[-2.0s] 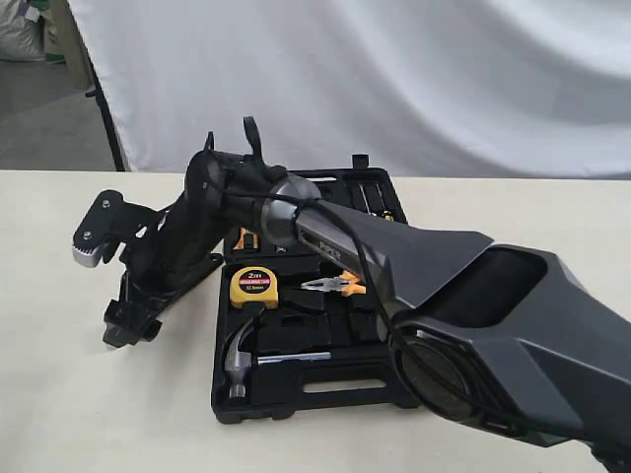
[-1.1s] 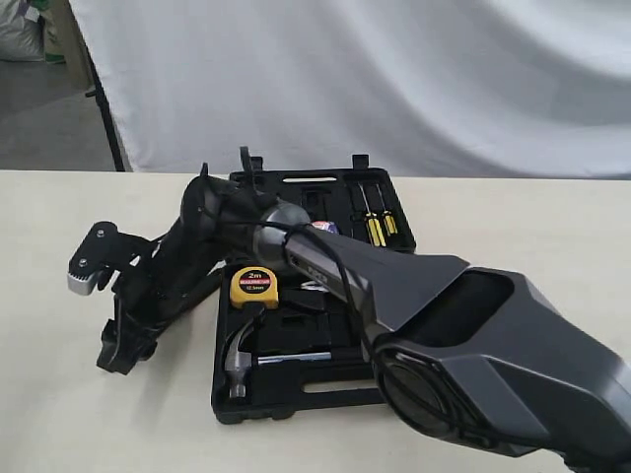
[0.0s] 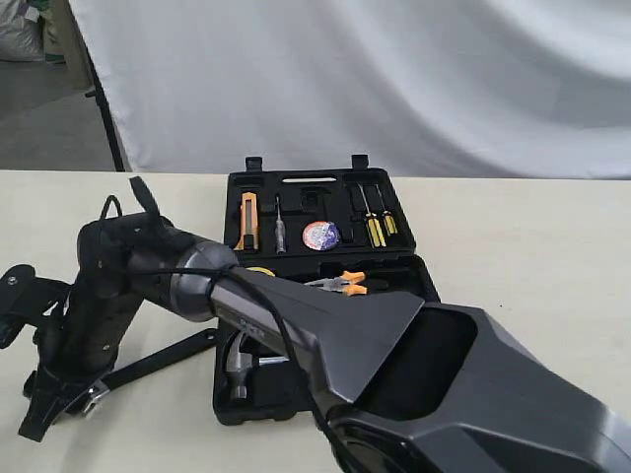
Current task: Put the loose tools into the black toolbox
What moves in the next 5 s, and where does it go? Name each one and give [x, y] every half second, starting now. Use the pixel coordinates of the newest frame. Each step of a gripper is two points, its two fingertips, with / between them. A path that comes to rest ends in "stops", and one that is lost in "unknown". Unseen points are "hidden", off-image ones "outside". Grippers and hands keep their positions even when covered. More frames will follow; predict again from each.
adjustable wrench with black handle: [128, 376] [128, 376] [128, 376] [128, 376] [116, 389] [114, 386] [112, 385] [112, 385] [112, 385] [112, 387] [112, 381]
robot's right gripper: [38, 423]/[63, 380] [39, 386]/[71, 344] [49, 419]/[95, 359] [58, 420]/[84, 381] [39, 436]/[65, 395] [32, 379]/[37, 372] [74, 364]/[74, 364] [115, 367]/[115, 367] [69, 395]/[104, 347] [17, 425]/[67, 355] [20, 436]/[42, 395]

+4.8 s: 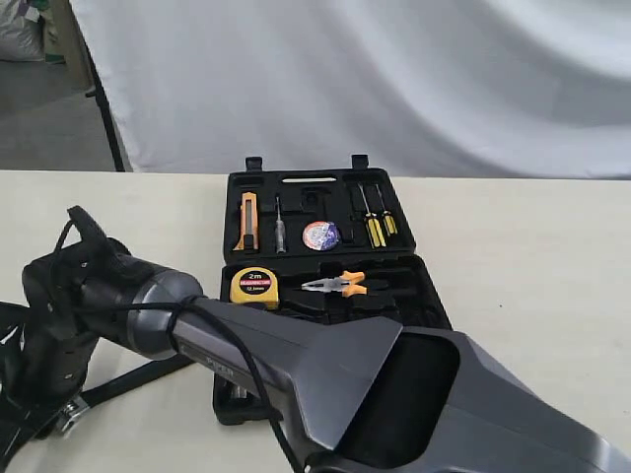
adjustable wrench with black handle: [112, 389] [111, 369] [104, 362] [77, 400] [77, 402] [77, 402] [77, 410] [109, 398] [149, 381] [164, 376] [164, 376]
robot's right gripper: [18, 439]/[43, 392] [20, 427]/[44, 386] [34, 285]/[44, 274] [111, 291]/[111, 291] [47, 385]/[93, 337] [16, 436]/[50, 382] [18, 424]/[32, 400] [33, 410]/[47, 386] [167, 251]/[168, 250] [218, 289]/[218, 289] [127, 346]/[175, 303]

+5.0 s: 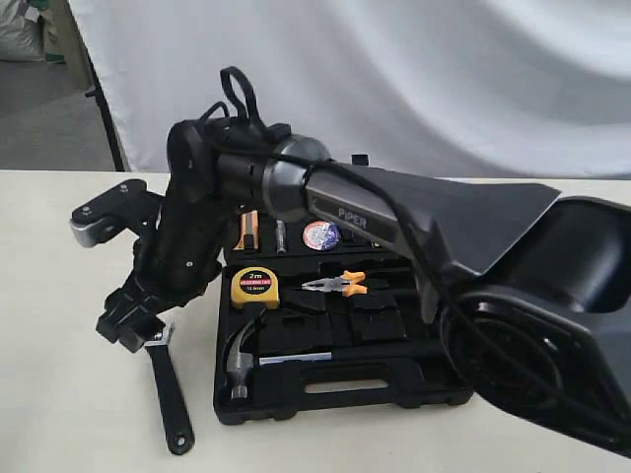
adjustable wrench with black handle: [164, 376] [164, 376] [131, 421] [125, 438] [126, 445] [126, 445] [126, 446] [123, 447] [118, 452] [113, 457] [124, 448]
robot's right gripper: [127, 346]/[175, 303] [134, 354]/[173, 318] [90, 389]/[121, 354] [96, 389]/[105, 378] [113, 385]/[113, 385] [114, 389]/[114, 389] [101, 387]/[102, 386] [84, 438]/[125, 391] [80, 435]/[125, 389] [60, 456]/[104, 405] [72, 446]/[103, 407]

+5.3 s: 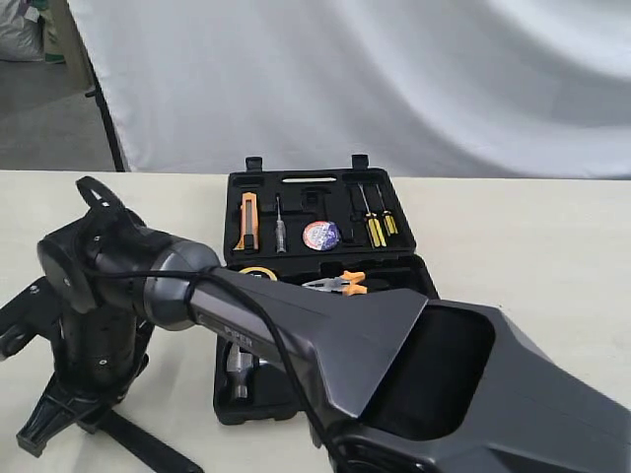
adjustable wrench with black handle: [132, 440] [132, 437] [140, 434] [150, 414] [162, 413] [148, 424] [122, 442] [113, 445] [113, 445] [113, 445] [117, 454]
robot's right gripper: [89, 434]/[114, 403] [94, 431]/[120, 401] [97, 431]/[133, 389] [105, 422]/[128, 396] [113, 415]/[134, 388] [100, 416]/[121, 390] [75, 410]/[77, 408] [91, 420]/[91, 420] [74, 457]/[130, 396] [50, 454]/[98, 391] [31, 456]/[64, 409]

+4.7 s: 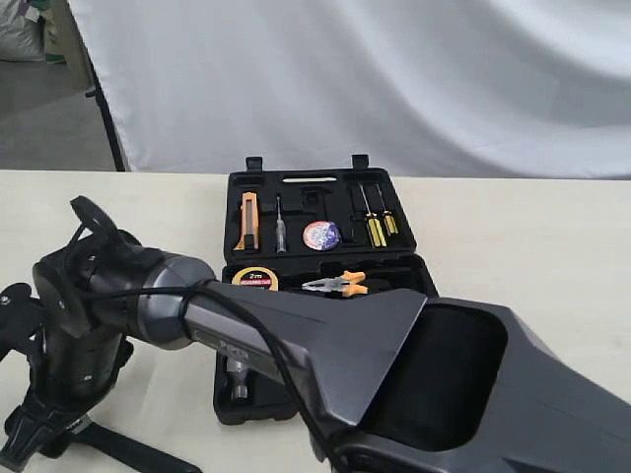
adjustable wrench with black handle: [113, 445] [119, 459] [158, 422] [248, 399] [338, 376] [350, 372] stops
robot's right gripper: [40, 457]/[85, 395] [35, 460]/[68, 413] [75, 386]/[103, 346] [180, 309]/[209, 279] [343, 266]/[343, 266] [363, 269]/[363, 269] [396, 332]/[396, 332] [426, 303]/[426, 303] [416, 319]/[478, 287] [353, 306]/[415, 287] [370, 319]/[409, 318]

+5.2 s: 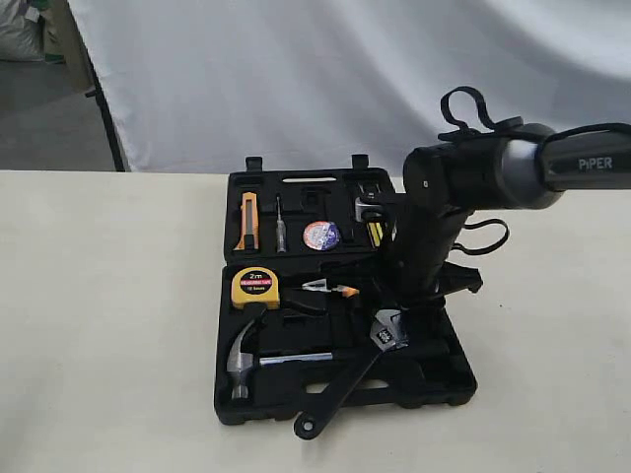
adjustable wrench with black handle: [354, 371] [374, 372] [375, 371] [375, 371] [375, 371] [375, 371] [378, 367] [368, 355] [337, 358] [339, 357] [349, 356]
open black toolbox: [333, 301] [333, 301] [333, 301] [333, 301] [333, 301] [333, 301] [333, 301] [330, 300] [317, 300] stops
robot's right gripper: [368, 318]/[407, 317] [355, 278]/[376, 278] [299, 278]/[299, 278] [365, 291]/[365, 291] [415, 349]/[415, 349] [364, 367]/[430, 342] [366, 379]/[395, 367] [361, 338]/[382, 327] [346, 313]/[346, 312] [289, 329]/[334, 299] [296, 324]/[324, 301]

